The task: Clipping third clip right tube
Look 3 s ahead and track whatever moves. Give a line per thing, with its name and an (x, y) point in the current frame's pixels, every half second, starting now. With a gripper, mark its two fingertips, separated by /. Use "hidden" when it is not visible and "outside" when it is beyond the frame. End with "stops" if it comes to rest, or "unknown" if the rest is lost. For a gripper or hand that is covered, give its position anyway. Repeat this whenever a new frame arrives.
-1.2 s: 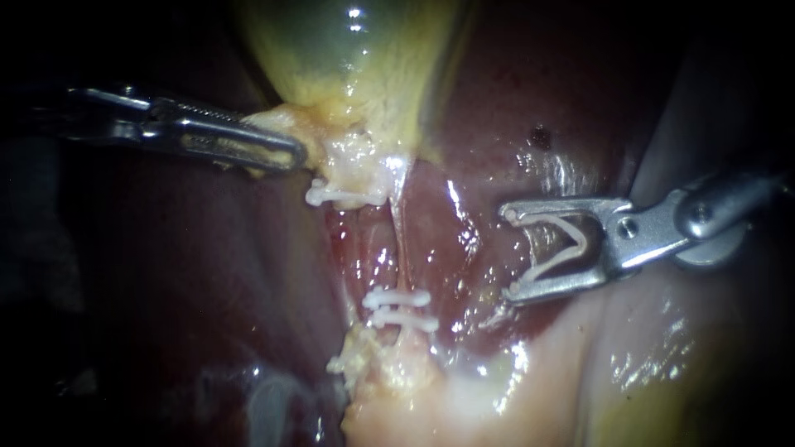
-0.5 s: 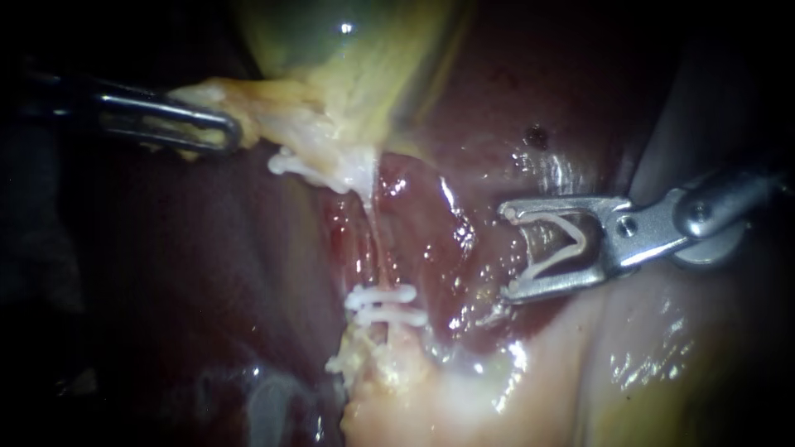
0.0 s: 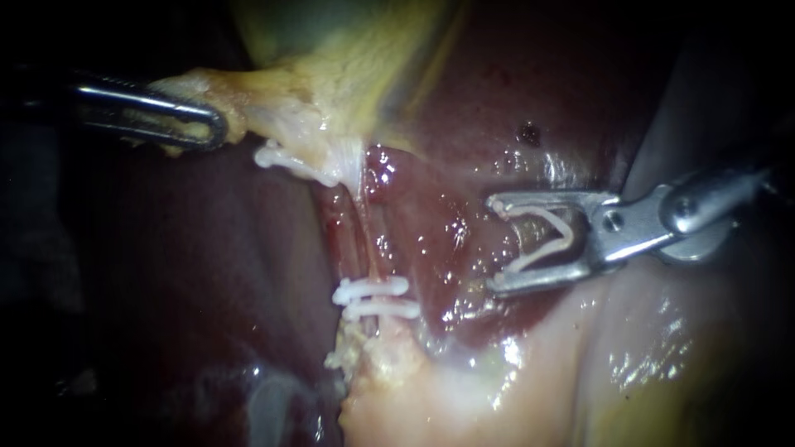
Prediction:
white V-shaped surgical clip: (534, 238) (476, 231) (417, 223) (376, 223) (356, 229) (352, 232) (349, 235)
right gripper: (488, 202)/(489, 287) (439, 197)/(430, 274) (390, 192)/(370, 261) (347, 197)/(327, 260) (319, 205)/(307, 265) (311, 209)/(304, 269) (306, 211)/(302, 272)

